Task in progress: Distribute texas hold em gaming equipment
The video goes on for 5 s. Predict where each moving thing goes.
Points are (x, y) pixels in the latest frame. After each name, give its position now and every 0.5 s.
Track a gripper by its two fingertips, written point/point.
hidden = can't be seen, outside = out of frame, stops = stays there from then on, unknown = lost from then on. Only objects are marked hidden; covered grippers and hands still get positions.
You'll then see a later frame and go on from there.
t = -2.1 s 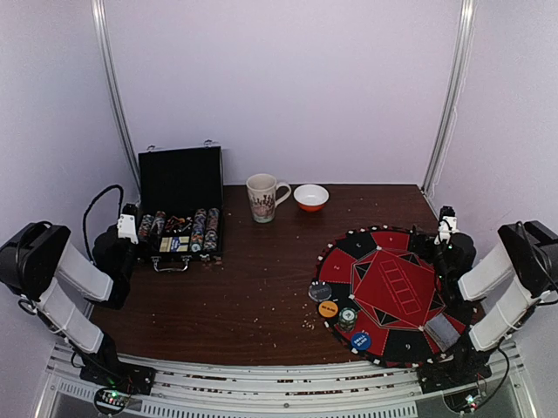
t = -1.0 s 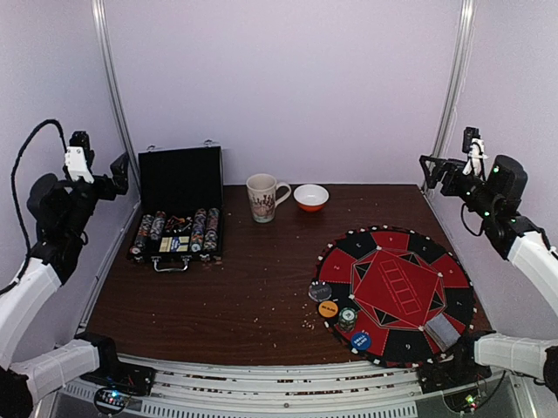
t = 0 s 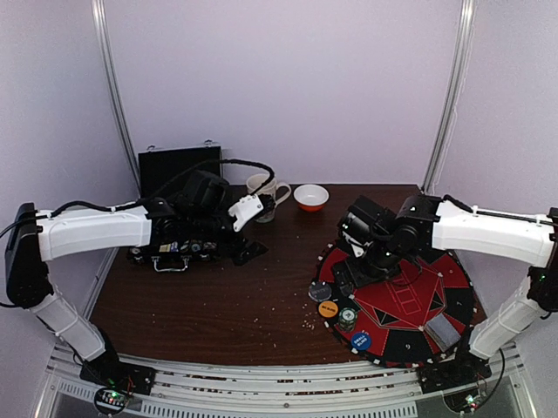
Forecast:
left gripper: (275, 201)/(268, 249) (273, 204)/(266, 251) (272, 207)/(264, 253) (272, 208)/(264, 255) (271, 210)/(263, 256) (269, 209)/(262, 255) (266, 206)/(260, 252) (265, 206)/(258, 252) (264, 205)/(256, 250) (257, 197)/(250, 241) (257, 197)/(251, 242)
right gripper: (337, 283)/(348, 295) (373, 285)/(379, 296) (409, 287)/(411, 297) (418, 268)/(420, 280) (426, 248)/(428, 263) (430, 236)/(431, 252) (428, 298)/(433, 310) (411, 301)/(420, 311) (360, 267)/(376, 275) (303, 281)/(319, 295) (306, 286)/(321, 297)

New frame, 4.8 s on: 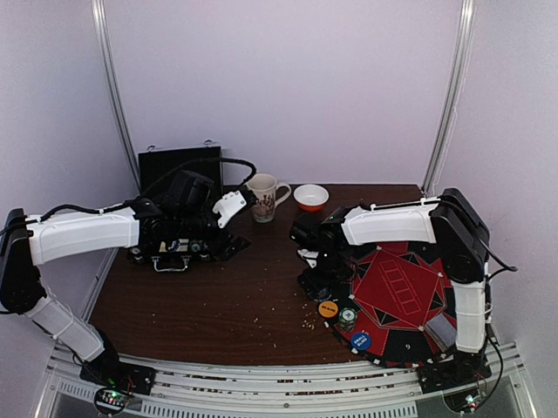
clear dealer button: (320, 291) (320, 291) (383, 266) (424, 248) (424, 245) (424, 245) (424, 245) hidden hidden (424, 245) (424, 245)
orange big blind button: (328, 308) (328, 308) (328, 308) (328, 308) (328, 308) (328, 308) (328, 308) (327, 310) (323, 308) (324, 288) (356, 244)
left gripper: (257, 197)/(251, 242) (257, 197)/(251, 242) (261, 205)/(255, 252) (263, 211)/(257, 259) (263, 211)/(257, 259) (263, 209)/(257, 255) (260, 204)/(254, 250) (259, 202)/(253, 248) stops
right gripper: (303, 284)/(320, 298) (309, 288)/(322, 297) (374, 265)/(389, 271) (416, 248)/(432, 252) (412, 242)/(435, 248) (361, 236)/(377, 245) (316, 282)/(333, 295) (311, 303)/(326, 315) (311, 305)/(323, 314) (314, 285)/(324, 292) (347, 241)/(357, 246)

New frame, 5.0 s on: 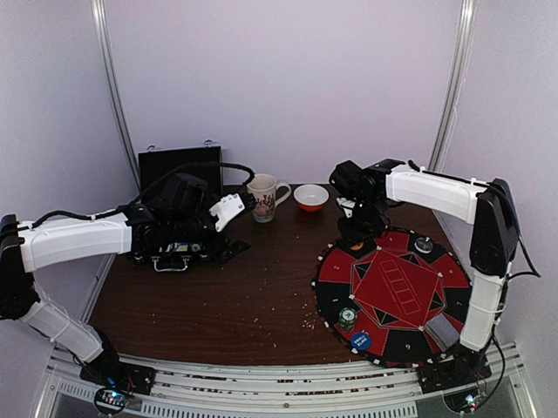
orange big blind button: (355, 244) (398, 242) (419, 249) (431, 257) (420, 267) (401, 278) (390, 282) (372, 285) (337, 298) (331, 300) (330, 300)
left gripper: (255, 199)/(250, 246) (262, 202)/(257, 249) (289, 211)/(283, 262) (297, 205)/(297, 261) (287, 190)/(294, 249) (286, 189)/(293, 247) (285, 189)/(292, 247) (286, 189)/(290, 245) (287, 189)/(288, 241) stops
right gripper: (345, 241)/(356, 246) (388, 240)/(399, 245) (410, 247)/(421, 250) (422, 255)/(433, 257) (412, 266)/(422, 268) (393, 277)/(403, 278) (382, 281)/(392, 283) (363, 285)/(373, 287) (327, 297)/(337, 302) (329, 268)/(337, 277) (349, 289)/(354, 302)

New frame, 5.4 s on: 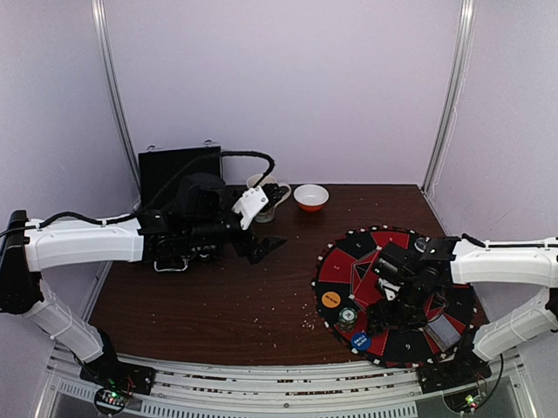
left gripper: (287, 189)/(287, 239) (286, 190)/(287, 244) (282, 205)/(284, 252) (277, 203)/(281, 247) (282, 214)/(284, 258) (284, 218)/(284, 262) (283, 219)/(283, 261) stops
right gripper: (368, 320)/(370, 335) (359, 314)/(358, 327) (314, 259)/(322, 271) (317, 290)/(330, 302) (350, 286)/(360, 298) (359, 305)/(370, 318) (354, 338)/(367, 354) (351, 343)/(365, 361) (353, 345)/(365, 360) (365, 337)/(374, 349) (395, 302)/(402, 312)

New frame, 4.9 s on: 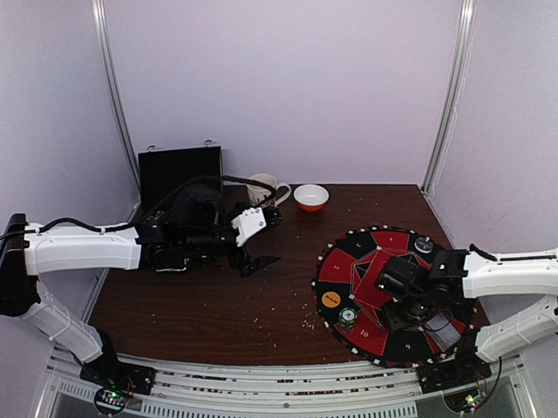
orange big blind button: (330, 300) (330, 300) (330, 300) (330, 300) (330, 300) (330, 300) (330, 300) (330, 300) hidden hidden (314, 265)
blue small blind button: hidden (432, 259) (460, 284) (463, 285) (463, 285) (463, 285) (463, 285) (463, 285) hidden hidden hidden
left gripper: (281, 217)/(281, 258) (281, 217)/(280, 258) (280, 216)/(280, 257) (279, 214)/(279, 255) (278, 213)/(278, 254) (267, 193)/(271, 235) (259, 184)/(262, 225) stops
right gripper: (383, 320)/(391, 331) (424, 258)/(430, 268) (454, 280)/(464, 289) (456, 279)/(467, 290) (435, 244)/(443, 259) (334, 266)/(344, 276) (312, 291)/(328, 305) (320, 297)/(331, 305) (308, 279)/(318, 287) (307, 263)/(317, 271) (306, 260)/(317, 266)

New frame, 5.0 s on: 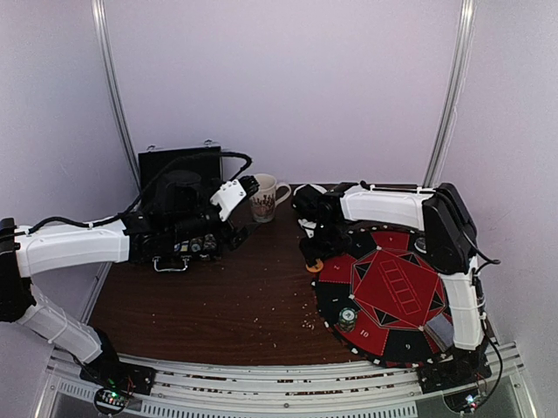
orange big blind button: (314, 265) (311, 268) (324, 270) (324, 270) (324, 270) (324, 270) (324, 270) hidden hidden hidden (324, 270)
left gripper: (257, 182)/(261, 223) (255, 179)/(258, 219) (254, 179)/(258, 219) (254, 179)/(258, 219) (254, 179)/(258, 221) (251, 181)/(258, 228) (246, 184)/(257, 236) (246, 188)/(255, 240) (244, 190)/(253, 241) (239, 189)/(250, 239) (235, 187)/(245, 238)
right gripper: (306, 260)/(316, 266) (301, 260)/(313, 265) (309, 264)/(324, 268) (310, 249)/(324, 256) (334, 254)/(347, 264) (335, 286)/(352, 297) (332, 304)/(352, 313) (332, 319)/(350, 328) (335, 319)/(350, 327) (334, 301)/(349, 308) (336, 259)/(350, 264)

